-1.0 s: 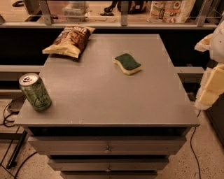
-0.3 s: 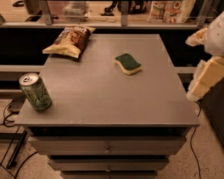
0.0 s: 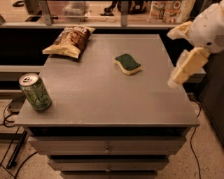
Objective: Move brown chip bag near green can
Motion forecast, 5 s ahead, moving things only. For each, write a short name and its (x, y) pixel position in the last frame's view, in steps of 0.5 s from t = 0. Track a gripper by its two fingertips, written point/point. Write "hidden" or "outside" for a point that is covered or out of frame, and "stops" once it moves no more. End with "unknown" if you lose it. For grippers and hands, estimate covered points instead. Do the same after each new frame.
robot gripper: (171, 85)/(169, 35) (153, 72)/(153, 26) (149, 72)/(151, 27) (121, 62)/(130, 25) (97, 54)/(111, 25) (92, 54)/(106, 28) (78, 55)/(91, 36) (69, 55)/(82, 38) (62, 56)/(73, 40) (63, 52)/(70, 43) (67, 47)/(70, 43)

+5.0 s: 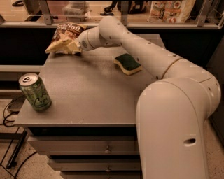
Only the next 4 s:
brown chip bag: (67, 39) (69, 40) (74, 41) (78, 45) (78, 48) (75, 53) (70, 61) (70, 67) (71, 71)
robot gripper: (67, 47)/(70, 43) (73, 41)/(76, 38) (78, 36)/(81, 33) (82, 39)/(85, 35) (81, 41)/(84, 38) (78, 46)/(81, 42) (74, 56)/(77, 52) (75, 66)/(78, 62) (73, 76)/(78, 67)

